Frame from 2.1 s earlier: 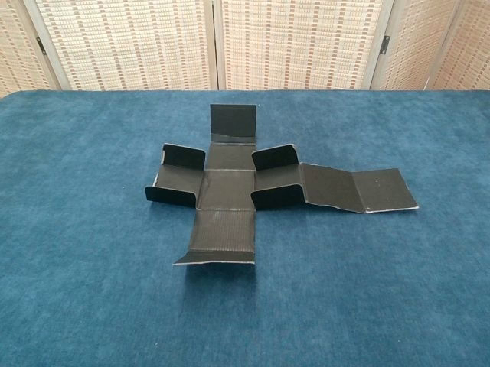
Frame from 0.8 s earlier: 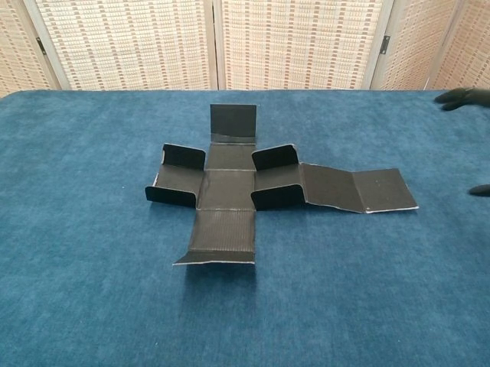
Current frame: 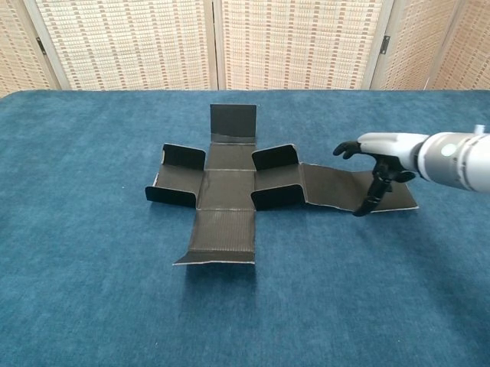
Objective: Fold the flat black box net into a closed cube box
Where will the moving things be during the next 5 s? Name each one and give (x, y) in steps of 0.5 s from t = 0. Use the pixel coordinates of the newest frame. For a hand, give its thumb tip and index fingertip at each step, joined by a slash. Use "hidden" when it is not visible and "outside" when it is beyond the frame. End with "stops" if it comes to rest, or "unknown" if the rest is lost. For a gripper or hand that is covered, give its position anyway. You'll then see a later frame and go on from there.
black cardboard box: (259, 186) (259, 186) (253, 186) (235, 190) (224, 194) (219, 198) (220, 202) (221, 206) (217, 202) (209, 197) (197, 192)
left robot hand: outside outside outside (21, 185)/(54, 125) (92, 199)/(123, 134) (119, 209)/(152, 140) (142, 213)/(178, 138) (166, 224)/(195, 149) (170, 242)/(189, 170) (171, 241)/(176, 177) (164, 229)/(164, 171)
right robot hand: (355, 214)/(335, 154) (325, 214)/(309, 161) (313, 207)/(300, 161) (295, 202)/(281, 152) (291, 200)/(271, 143) (290, 204)/(266, 145) (285, 198)/(251, 144) (274, 185)/(222, 143) (262, 179)/(197, 147) (256, 170)/(188, 132) (271, 153)/(207, 89)

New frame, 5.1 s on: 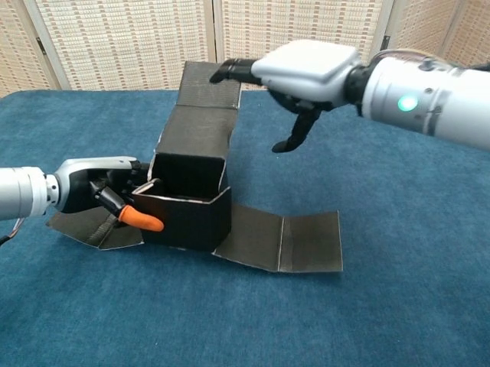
black cardboard box: (194, 191) (171, 124) (156, 87) (163, 103) (169, 130) (174, 158) (181, 191) (185, 205) (188, 209) (190, 210) (193, 210)
left robot hand: (162, 226)/(162, 170) (143, 146)/(152, 125) (136, 94)/(164, 98) (142, 121)/(163, 109) (148, 159)/(158, 125) (154, 194)/(162, 148) (163, 239)/(172, 180) (167, 254)/(176, 190) (164, 265)/(177, 195) (168, 265)/(179, 195) (172, 264)/(181, 195)
right robot hand: (274, 149)/(211, 80) (343, 89)/(340, 0) (313, 75)/(326, 0) (235, 70)/(239, 0) (219, 103)/(187, 15) (217, 150)/(173, 83) (224, 201)/(192, 169) (228, 225)/(197, 201) (232, 236)/(200, 215) (240, 240)/(207, 218) (243, 245)/(210, 221)

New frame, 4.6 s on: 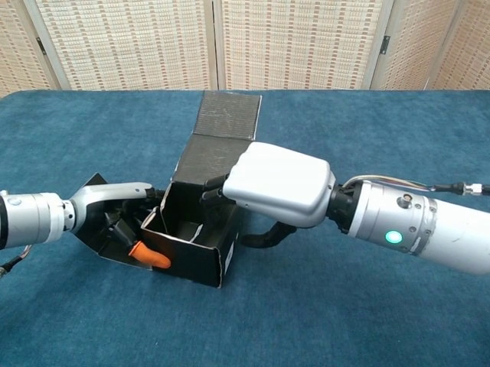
black cardboard box: (190, 210) (194, 210) (196, 202) (199, 196) (200, 193) (200, 195) (199, 195) (198, 170) (211, 125) (223, 93) (219, 131)
left robot hand: (169, 264)/(180, 195) (173, 264)/(182, 196) (173, 257)/(184, 192) (174, 250)/(188, 181) (165, 233)/(188, 157) (153, 203)/(174, 123) (144, 191)/(164, 113) (134, 177)/(154, 103) (142, 206)/(165, 152) (153, 218)/(177, 185) (159, 166)/(176, 137)
right robot hand: (242, 240)/(208, 219) (244, 246)/(211, 221) (252, 234)/(218, 209) (281, 221)/(214, 163) (319, 228)/(275, 133) (283, 255)/(277, 180) (235, 252)/(249, 183) (216, 220)/(237, 165) (223, 164)/(244, 132) (234, 126)/(256, 111) (231, 174)/(253, 141)

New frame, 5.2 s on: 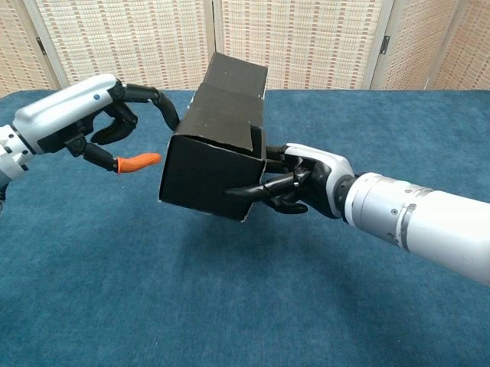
black cardboard box: (217, 148) (213, 161) (209, 171) (207, 176) (210, 186) (211, 193) (211, 196) (207, 180) (210, 178) (209, 179) (207, 181)
left robot hand: (160, 158)/(177, 130) (168, 171)/(165, 161) (165, 174)/(175, 157) (162, 186)/(190, 159) (170, 206)/(198, 188) (172, 216)/(195, 201) (171, 216)/(190, 206) (168, 200)/(189, 187) (150, 197)/(187, 145) (133, 214)/(172, 141) (134, 229)/(166, 161)
right robot hand: (226, 193)/(247, 151) (224, 215)/(240, 161) (222, 221)/(237, 170) (222, 228)/(236, 174) (223, 239)/(235, 182) (224, 248)/(234, 189) (223, 251)/(234, 191) (220, 236)/(232, 177) (222, 233)/(233, 176) (225, 244)/(235, 178) (246, 242)/(254, 169)

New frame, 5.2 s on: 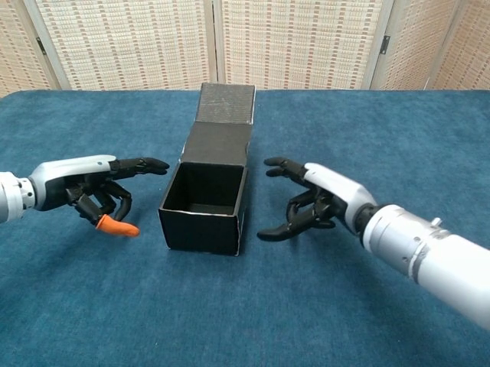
black cardboard box: (207, 181) (208, 181) (210, 179) (213, 170) (213, 167) (200, 194) (191, 201) (193, 205) (195, 201) (198, 196) (204, 194)
left robot hand: (139, 232)/(168, 169) (164, 236)/(183, 173) (172, 232)/(186, 172) (173, 226)/(183, 166) (170, 224)/(182, 161) (167, 230)/(179, 171) (158, 230)/(169, 165) (150, 223)/(165, 151) (124, 206)/(145, 130) (100, 191)/(126, 110) (90, 189)/(117, 109)
right robot hand: (259, 235)/(266, 161) (297, 153)/(306, 77) (303, 151)/(314, 83) (289, 167)/(301, 121) (226, 123)/(235, 90) (168, 124)/(190, 78) (191, 190)/(182, 115) (203, 205)/(183, 133) (208, 212)/(192, 162) (213, 213)/(202, 185) (230, 185)/(219, 159)

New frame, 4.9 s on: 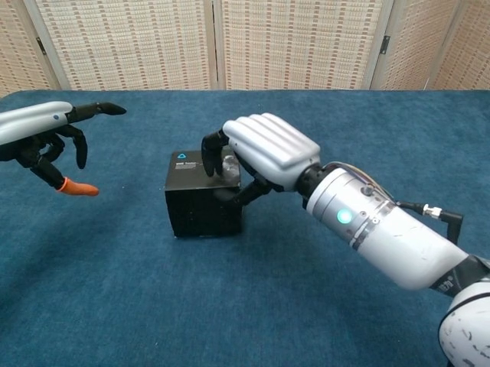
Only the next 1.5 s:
left robot hand: (98, 192)/(126, 112) (56, 177)/(82, 96) outside outside
right robot hand: (217, 197)/(210, 174) (279, 138)/(254, 99) outside outside

